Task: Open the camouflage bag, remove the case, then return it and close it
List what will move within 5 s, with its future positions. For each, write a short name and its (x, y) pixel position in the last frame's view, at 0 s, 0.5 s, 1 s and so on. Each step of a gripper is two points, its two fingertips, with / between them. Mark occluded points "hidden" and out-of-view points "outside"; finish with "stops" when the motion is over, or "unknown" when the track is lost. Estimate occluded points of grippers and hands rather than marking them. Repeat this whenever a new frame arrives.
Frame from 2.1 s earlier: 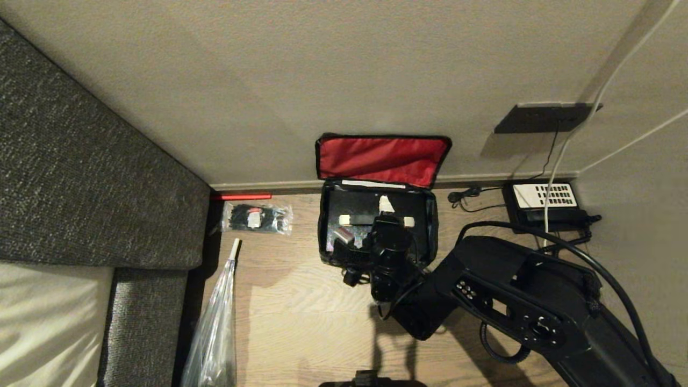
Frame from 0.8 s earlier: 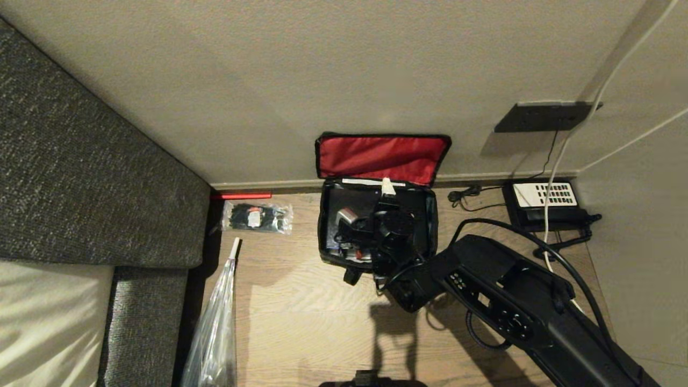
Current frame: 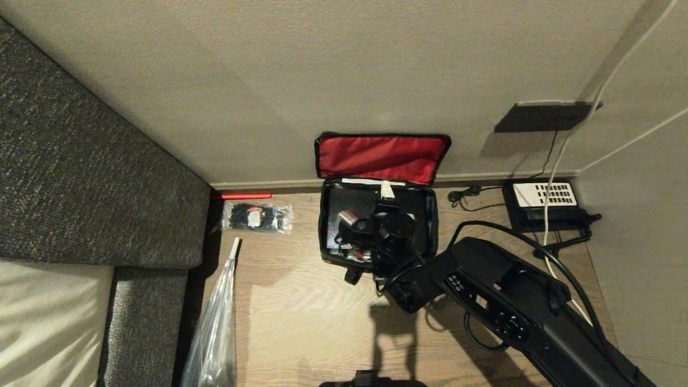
black case with handle: (377, 224) (381, 221) (383, 220) (379, 216) (373, 208) (378, 201) (414, 190) (464, 198) (511, 216) (516, 226) (509, 238)
robot's right gripper: (375, 201)/(384, 174) (377, 192)/(380, 184) (378, 188)/(379, 186) (382, 180)/(383, 177) (366, 168)/(368, 164) (378, 154)/(380, 150) (424, 141)/(426, 136) (507, 147)/(510, 142) (583, 169)/(588, 165) (578, 190)/(583, 187) (542, 207)/(546, 205)

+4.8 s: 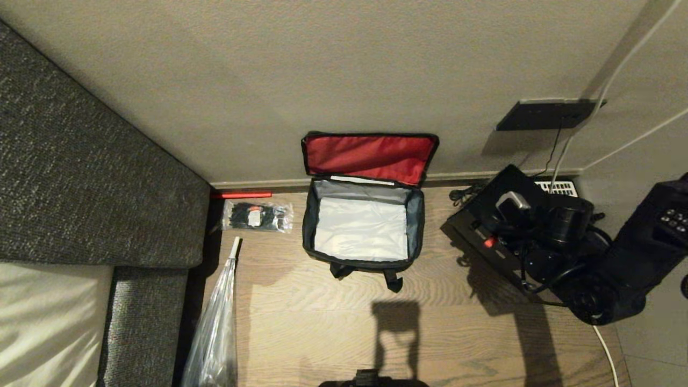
black case with handle: (511, 234) (506, 242) (502, 250) stops
robot's right gripper: (558, 204)/(562, 201) (530, 215)/(533, 213) (524, 226)/(534, 217) (524, 242)/(547, 219) (578, 238)/(594, 224) outside (686, 361)/(687, 361) outside outside stops

